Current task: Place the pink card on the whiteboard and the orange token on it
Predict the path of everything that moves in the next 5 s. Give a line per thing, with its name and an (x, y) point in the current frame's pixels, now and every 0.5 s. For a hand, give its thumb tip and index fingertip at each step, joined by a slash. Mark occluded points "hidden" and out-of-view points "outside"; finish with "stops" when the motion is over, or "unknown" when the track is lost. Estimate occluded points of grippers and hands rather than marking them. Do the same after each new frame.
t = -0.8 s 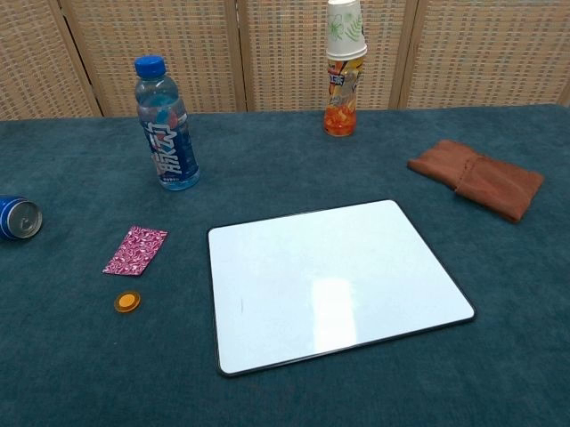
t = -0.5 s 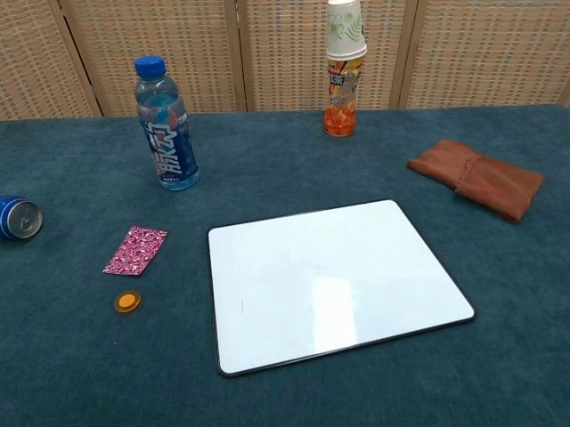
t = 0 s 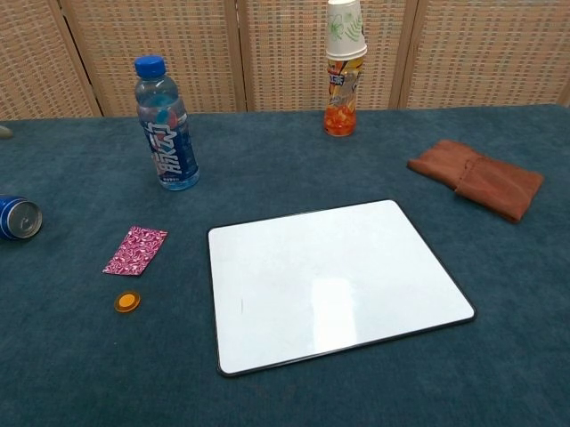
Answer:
pink patterned card: (135, 251) (135, 251) (135, 251) (135, 251) (136, 251) (136, 251) (136, 244) (128, 228) (170, 216) (245, 228) (286, 250)
robot hand: (0, 222)/(13, 134) (65, 248)/(106, 171) (101, 266)/(149, 199) (109, 277)/(151, 219) (112, 281)/(149, 227) (114, 277)/(147, 228) (112, 264)/(141, 223) (104, 246)/(125, 210) (144, 234)/(164, 196) (220, 252)/(247, 203) (247, 262)/(289, 190)

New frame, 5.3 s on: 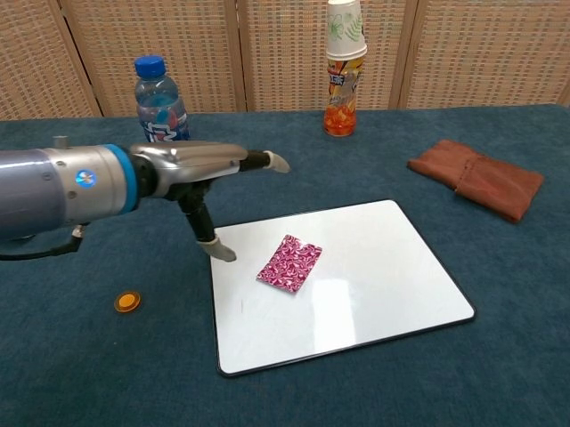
round orange token: (127, 302) (127, 302) (127, 302) (127, 302) (127, 302) (122, 307) (144, 265) (221, 240) (282, 253) (283, 255) (283, 260)
robot hand: (235, 259)/(289, 171) (134, 279)/(173, 239) (113, 299)/(148, 263) (108, 313)/(140, 282) (113, 317)/(138, 288) (112, 318)/(130, 295) (134, 276)/(149, 253) (214, 252)/(226, 229) (275, 263)/(285, 242) (277, 264)/(290, 238) (254, 255)/(292, 186)

